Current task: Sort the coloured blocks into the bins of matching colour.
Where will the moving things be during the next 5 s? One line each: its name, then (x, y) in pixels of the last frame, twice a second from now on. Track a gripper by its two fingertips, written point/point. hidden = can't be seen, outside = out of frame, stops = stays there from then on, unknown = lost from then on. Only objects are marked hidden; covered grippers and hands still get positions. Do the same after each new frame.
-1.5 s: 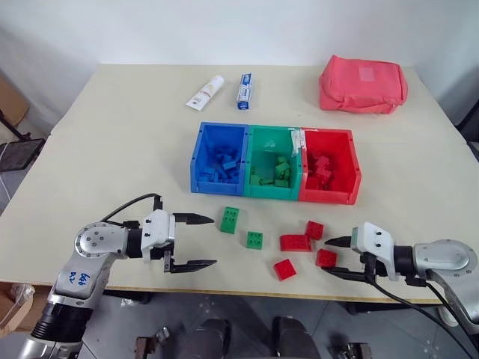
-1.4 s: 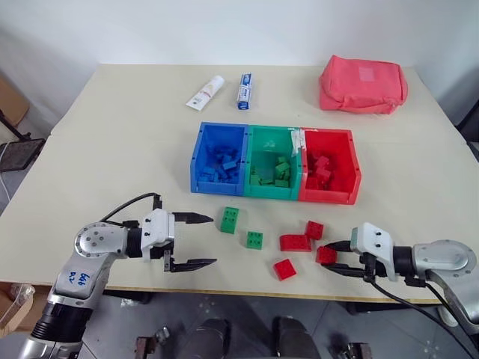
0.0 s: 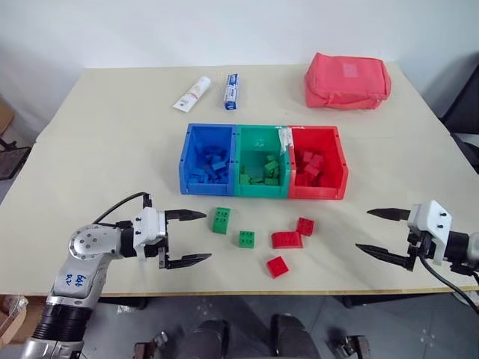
small red block: (305, 227) (315, 195) (328, 156) (322, 158) (319, 160) stops
long curved red block: (287, 240) (285, 240) (283, 239) (284, 239) (283, 237) (283, 233) (293, 200) (326, 143) (316, 158) stops
small smooth red block: (278, 267) (278, 267) (278, 268) (280, 268) (280, 268) (279, 268) (278, 268) (278, 268) (281, 268) (279, 268) (294, 223)
left gripper: (207, 215)/(212, 254) (202, 206)/(212, 242) (195, 195)/(211, 227) (198, 198)/(209, 232) (201, 204)/(208, 242) (201, 210)/(209, 248) (197, 204)/(209, 240) (192, 187)/(210, 218) (203, 203)/(213, 239) (207, 228)/(207, 268) (206, 213)/(212, 250)
right gripper: (367, 212)/(355, 244) (345, 184)/(332, 208) (338, 149)/(321, 162) (341, 172)/(326, 196) (332, 197)/(321, 226) (301, 212)/(295, 234) (297, 190)/(289, 207) (337, 137)/(320, 153) (343, 181)/(330, 215) (302, 239)/(310, 280) (312, 200)/(308, 234)

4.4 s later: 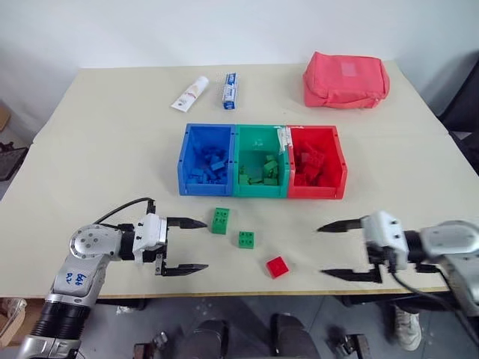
small red block: (316, 160) (319, 161) (318, 161) (318, 161) (316, 159) (322, 159) (325, 160) (327, 160) (324, 159) stops
long curved red block: (311, 156) (314, 157) (313, 157) (313, 157) (311, 156) (317, 158) (319, 158) (321, 159) (318, 158) stops
small smooth red block: (277, 267) (291, 232) (305, 188) (320, 144) (317, 147) (323, 147) (326, 148) (328, 148) (325, 147) stops
small square green block: (246, 239) (248, 240) (248, 240) (248, 240) (247, 239) (250, 239) (256, 227) (266, 189) (269, 155) stops
left gripper: (207, 226)/(209, 266) (206, 216)/(211, 254) (206, 201)/(216, 236) (205, 186)/(221, 218) (170, 200)/(179, 233) (234, 221)/(231, 260) (263, 212)/(266, 240) (269, 178)/(278, 200) (264, 145)/(282, 178) (233, 181)/(245, 213) (215, 206)/(225, 237)
right gripper: (317, 230)/(320, 271) (310, 208)/(308, 243) (320, 170)/(306, 198) (329, 132)/(305, 153) (327, 205)/(325, 242) (324, 227)/(325, 268) (330, 228)/(322, 266) (346, 205)/(327, 238) (349, 186)/(327, 217) (331, 207)/(320, 244) (318, 229)/(317, 269)

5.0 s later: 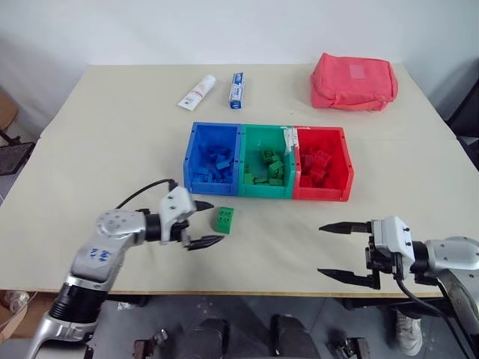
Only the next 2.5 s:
long green block: (225, 220) (226, 215) (230, 215) (238, 197) (246, 178) (255, 168)
left gripper: (215, 206)/(225, 237) (218, 206)/(227, 227) (222, 211)/(231, 224) (211, 201)/(219, 221) (199, 190)/(207, 219) (180, 199)/(186, 233)
right gripper: (318, 229)/(317, 269) (320, 223)/(315, 264) (326, 217)/(317, 256) (332, 213)/(321, 251) (337, 209)/(325, 247) (333, 208)/(324, 247)

